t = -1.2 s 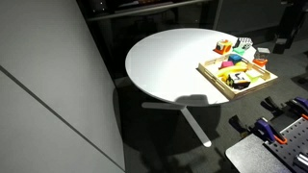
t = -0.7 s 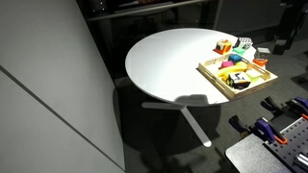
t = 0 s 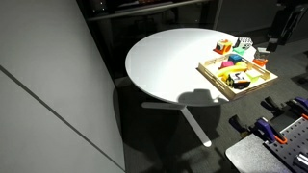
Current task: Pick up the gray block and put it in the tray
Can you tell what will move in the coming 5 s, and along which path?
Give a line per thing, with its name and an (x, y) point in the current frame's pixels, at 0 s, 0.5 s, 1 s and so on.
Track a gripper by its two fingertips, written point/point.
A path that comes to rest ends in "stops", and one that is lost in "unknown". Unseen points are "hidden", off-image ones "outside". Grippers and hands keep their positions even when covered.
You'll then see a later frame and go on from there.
robot gripper: (270, 50)/(274, 45) (262, 47)/(266, 42) (255, 38)/(262, 38) (256, 36)/(264, 37) (257, 34)/(266, 37) (257, 36)/(268, 38) (257, 38)/(270, 39) (259, 42)/(276, 40) (263, 46)/(283, 42) (264, 46)/(284, 43) (261, 46)/(282, 44)

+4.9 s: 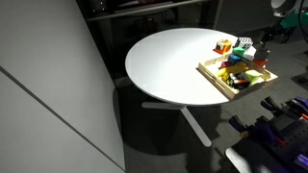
gray block: (262, 54) (262, 54) (262, 54) (262, 54) (259, 54) (248, 56) (241, 58) stops
wooden tray: (237, 76) (237, 76) (237, 76) (237, 76) (237, 76) (235, 77) (232, 79) stops
blue block: (235, 59) (235, 59) (235, 59) (235, 59) (235, 59) (232, 60) (226, 61) stops
pink block: (227, 66) (227, 66) (227, 66) (227, 66) (227, 66) (225, 67) (222, 69) stops
robot gripper: (262, 46)/(283, 44) (255, 46)/(278, 45) (253, 47)/(276, 49) (254, 49)/(273, 53) (252, 52)/(264, 55) (241, 55)/(253, 58) (234, 57)/(247, 59) (230, 58)/(248, 60) (232, 58)/(249, 60) (236, 57)/(253, 56) (237, 54)/(253, 48)

